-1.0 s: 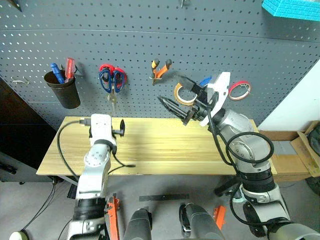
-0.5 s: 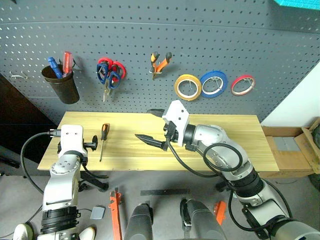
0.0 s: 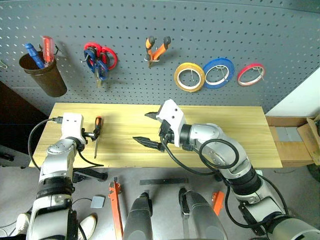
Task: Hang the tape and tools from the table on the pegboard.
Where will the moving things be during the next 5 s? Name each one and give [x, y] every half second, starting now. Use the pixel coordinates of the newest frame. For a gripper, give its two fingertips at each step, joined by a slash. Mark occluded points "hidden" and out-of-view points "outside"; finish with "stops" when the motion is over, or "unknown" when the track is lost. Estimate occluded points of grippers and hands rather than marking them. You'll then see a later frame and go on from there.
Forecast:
orange and black screwdriver: [98, 133] [94, 130] [93, 128] [90, 127] [84, 124] [65, 93] [59, 49] [58, 24] [55, 31] [42, 50] [35, 61]
left gripper: [97, 130]/[69, 133] [95, 127]/[71, 130] [96, 126]/[79, 127] [93, 124]/[85, 124] [87, 122]/[81, 122] [69, 94]/[62, 96] [63, 52]/[56, 53] [62, 28]/[54, 28] [59, 35]/[52, 36] [46, 53]/[39, 54] [40, 64]/[32, 66]
right gripper: [133, 137]/[145, 115] [135, 134]/[147, 112] [140, 132]/[153, 111] [142, 129]/[156, 109] [145, 124]/[158, 104] [139, 100]/[155, 82] [127, 74]/[148, 58] [123, 62]/[147, 45] [126, 61]/[149, 46] [128, 65]/[151, 50] [128, 72]/[150, 55]

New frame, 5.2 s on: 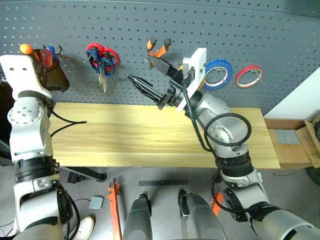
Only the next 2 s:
orange and black screwdriver: [36, 61] [47, 60] [52, 61] [61, 72] [70, 82]
left gripper: [41, 65]/[33, 66] [53, 58]/[39, 59] [84, 76]/[57, 78] [121, 120]/[89, 125] [122, 143]/[94, 148]
right gripper: [127, 76]/[148, 56] [129, 78]/[149, 59] [147, 91]/[167, 74] [180, 117]/[198, 110] [197, 131]/[212, 130]

